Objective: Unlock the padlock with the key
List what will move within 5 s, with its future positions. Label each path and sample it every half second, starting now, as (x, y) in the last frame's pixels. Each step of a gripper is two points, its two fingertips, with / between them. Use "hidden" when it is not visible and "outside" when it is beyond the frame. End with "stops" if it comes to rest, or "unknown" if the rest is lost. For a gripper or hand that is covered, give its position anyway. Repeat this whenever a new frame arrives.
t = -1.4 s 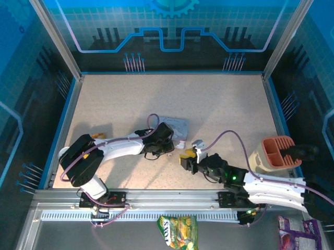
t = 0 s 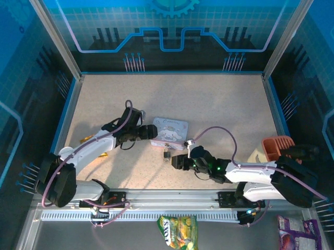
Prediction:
blue and pink tin box: (170, 133) (169, 132) (169, 131) (168, 130) (168, 129) (168, 128) (167, 127) stops
small black padlock with key: (167, 154) (167, 153) (166, 152) (166, 150) (165, 148) (164, 146) (165, 143) (168, 141) (172, 140) (176, 140) (180, 140)
robot's left gripper: (142, 134)/(155, 133) (147, 129)/(159, 128) (150, 133)/(161, 132) (150, 134)/(161, 131) (151, 134)/(162, 131) (151, 134)/(161, 131) (150, 135)/(160, 131) (150, 137)/(159, 132) (150, 138)/(160, 132) (150, 137)/(160, 132) (143, 134)/(154, 129)
robot's right gripper: (172, 158)/(180, 157) (169, 152)/(175, 152) (171, 142)/(176, 142) (167, 146)/(171, 146) (169, 146)/(172, 146) (167, 143)/(169, 143) (169, 142)/(169, 142) (172, 140)/(172, 140) (176, 137)/(176, 137) (182, 136)/(182, 136) (183, 135)/(183, 135)

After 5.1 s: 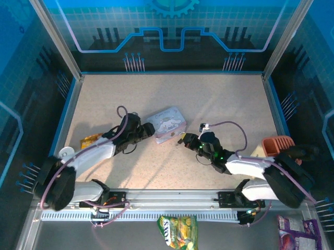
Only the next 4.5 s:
small black padlock with key: (181, 140) (190, 153) (198, 163) stops
robot's left gripper: (141, 134)/(152, 129) (117, 142)/(131, 138) (114, 144)/(129, 141) (114, 144)/(129, 141) (112, 144)/(129, 140) (110, 125)/(130, 124) (113, 124)/(132, 127) (109, 119)/(127, 120) (107, 116)/(125, 116) (107, 116)/(125, 116)
robot's right gripper: (184, 135)/(184, 135) (194, 148)/(194, 148) (197, 158)/(197, 158) (199, 159)/(203, 158) (201, 148)/(207, 146) (203, 135)/(221, 127) (211, 133)/(229, 127) (212, 125)/(230, 120) (217, 116)/(235, 114) (218, 116)/(236, 114)

